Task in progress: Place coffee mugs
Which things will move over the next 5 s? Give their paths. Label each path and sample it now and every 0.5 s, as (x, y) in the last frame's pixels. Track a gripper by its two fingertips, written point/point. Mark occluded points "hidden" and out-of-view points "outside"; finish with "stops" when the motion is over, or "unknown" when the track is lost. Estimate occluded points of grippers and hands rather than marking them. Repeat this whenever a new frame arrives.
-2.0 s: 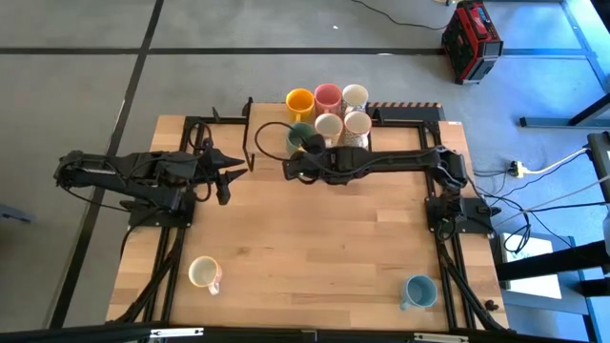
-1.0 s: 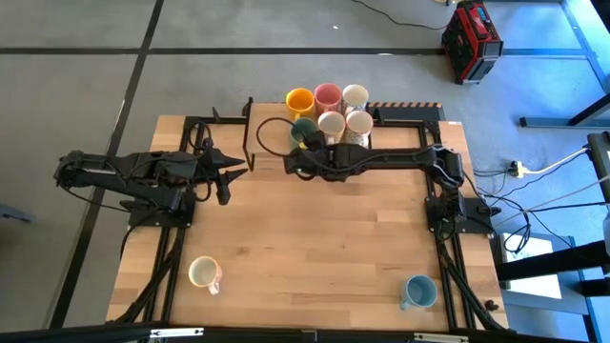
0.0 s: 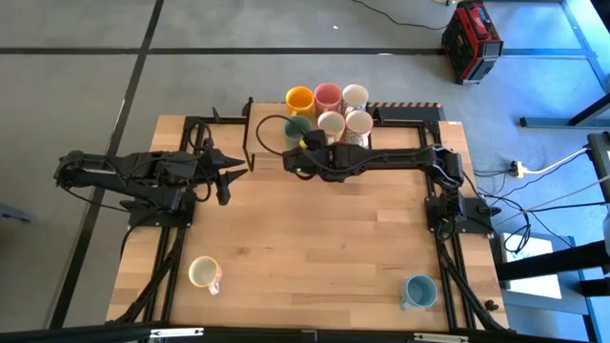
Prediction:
robot's left gripper: (245, 163)/(248, 170) (245, 163)/(248, 170) (245, 163)/(248, 170) (245, 163)/(248, 170) (265, 164)/(267, 171) (282, 142)/(284, 148) (285, 134)/(287, 140) (289, 133)/(291, 139) (274, 109)/(278, 114) (279, 94)/(283, 99) (283, 96)/(286, 101)
robot's right gripper: (302, 146)/(309, 145) (301, 150)/(308, 148) (300, 151)/(308, 149) (301, 152)/(308, 149) (318, 156)/(325, 150) (321, 160)/(326, 153) (320, 161)/(325, 154) stops

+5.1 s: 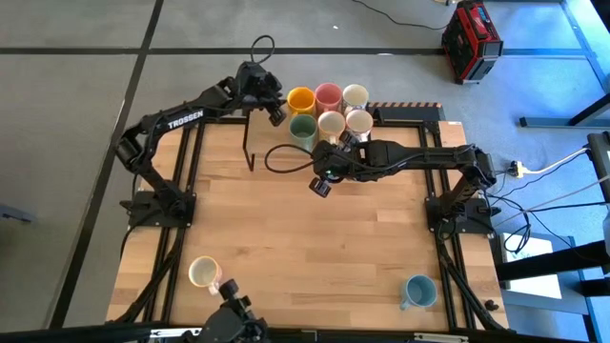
blue mug: (418, 292) (418, 292) (418, 292) (418, 292) (418, 291) (419, 289) (419, 288) (415, 281) (382, 257) (341, 231) (333, 227)
robot's left gripper: (282, 97)/(286, 102) (267, 102)/(270, 109) (252, 152)/(252, 159) (262, 179)/(262, 186) (273, 195)/(274, 201) (279, 206)/(280, 213) stops
robot's right gripper: (318, 164)/(323, 157) (319, 167)/(324, 160) (333, 195)/(337, 188) (362, 238)/(365, 231) (398, 269)/(404, 260) (409, 307)/(415, 294) (415, 305)/(418, 294) (413, 293)/(413, 292) (382, 273)/(381, 272) (338, 236)/(338, 236) (332, 234)/(332, 233)

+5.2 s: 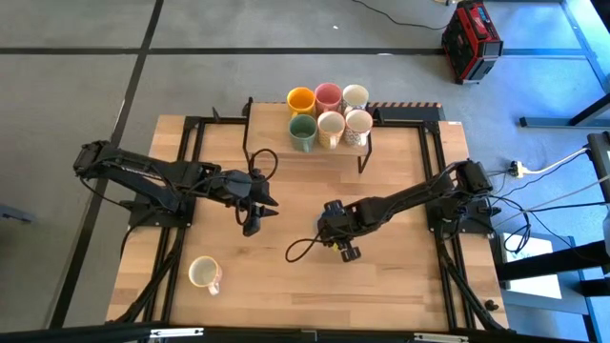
blue mug: (330, 225) (332, 223) (332, 223) (332, 223) (332, 223) (333, 222) (334, 221) (334, 218) (329, 207) (306, 168) (283, 128)
robot's left gripper: (278, 206)/(278, 213) (278, 209)/(278, 216) (281, 201)/(282, 210) (302, 215)/(305, 226) (316, 230)/(320, 240) (319, 229)/(324, 239) (322, 226)/(326, 233) (325, 230)/(325, 232) (318, 218)/(319, 220) (287, 177)/(289, 179) (260, 126)/(263, 127)
robot's right gripper: (332, 235)/(332, 234) (329, 239)/(328, 232) (332, 236)/(331, 225) (361, 239)/(362, 226) (368, 248)/(371, 236) (368, 247)/(371, 236) (368, 247)/(371, 235) (368, 246)/(371, 235) (368, 244)/(370, 233) (365, 240)/(368, 228) (365, 237)/(368, 225)

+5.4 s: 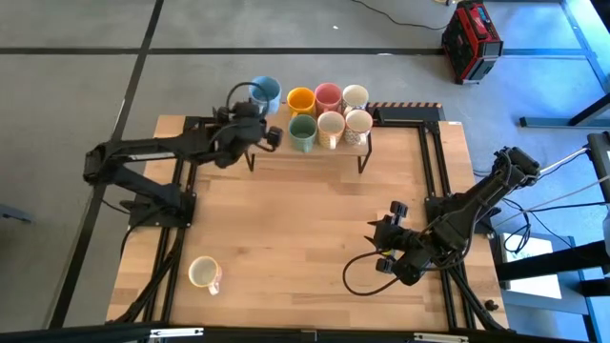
robot's left gripper: (262, 109)/(264, 110) (266, 109)/(268, 109) (267, 113)/(269, 113) (268, 116)/(271, 117) (267, 117)/(273, 118) (269, 119)/(277, 122) (267, 116)/(274, 120) (282, 150)/(285, 157) (260, 225)/(259, 232) (239, 256)/(238, 264) (215, 271)/(211, 279)
robot's right gripper: (365, 236)/(368, 225) (364, 234)/(368, 223) (364, 234)/(368, 222) (364, 232)/(368, 221) (363, 231)/(367, 219) (362, 227)/(366, 216) (361, 227)/(366, 216) (360, 228)/(364, 217) (360, 233)/(363, 222) (342, 271)/(342, 258) (290, 294)/(291, 279)

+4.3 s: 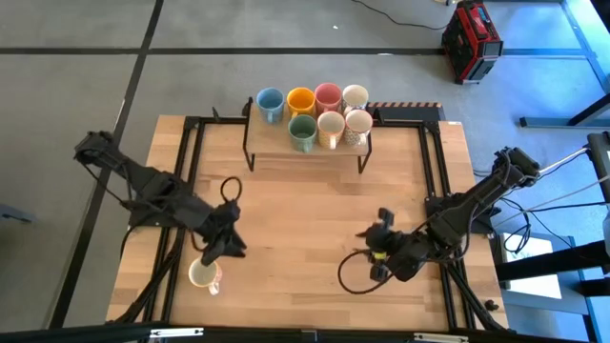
white mug with pastel print: (206, 273) (206, 273) (206, 273) (206, 273) (206, 273) (206, 273) (216, 267) (247, 252) (257, 242) (258, 239) (259, 236)
robot's left gripper: (246, 248)/(245, 255) (222, 271)/(219, 279) (205, 272)/(200, 281) (207, 276)/(202, 285) (197, 299)/(196, 308) (201, 281)/(200, 291) (216, 279)/(215, 280) (245, 260)/(244, 261) (252, 249)/(252, 250) (257, 246)/(254, 249) (257, 241)/(254, 248)
robot's right gripper: (355, 247)/(358, 235) (313, 291)/(313, 277) (259, 303)/(261, 289) (250, 303)/(253, 291) (283, 310)/(285, 298) (294, 307)/(294, 295) (281, 297)/(285, 285) (273, 290)/(279, 280) (273, 294)/(279, 283) (272, 301)/(280, 284) (285, 295)/(292, 277)

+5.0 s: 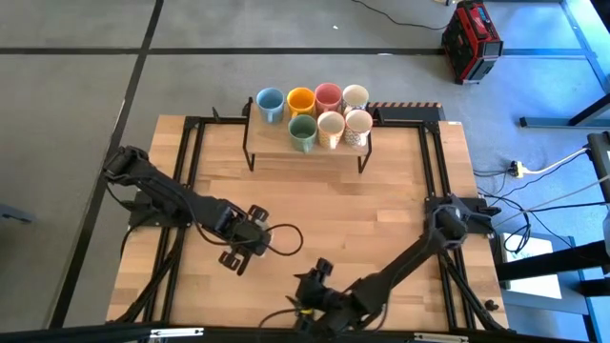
robot's left gripper: (257, 241)/(254, 248) (259, 231)/(261, 239) (249, 257)/(253, 263) (254, 263)/(259, 267) (255, 252)/(263, 257) (259, 250)/(267, 255) (249, 243)/(258, 247) (247, 250)/(255, 256) (253, 243)/(260, 248) (255, 241)/(258, 243) (255, 242)/(257, 244)
robot's right gripper: (285, 295)/(292, 277) (338, 256)/(342, 238) (366, 249)/(368, 231) (368, 246)/(370, 230) stops

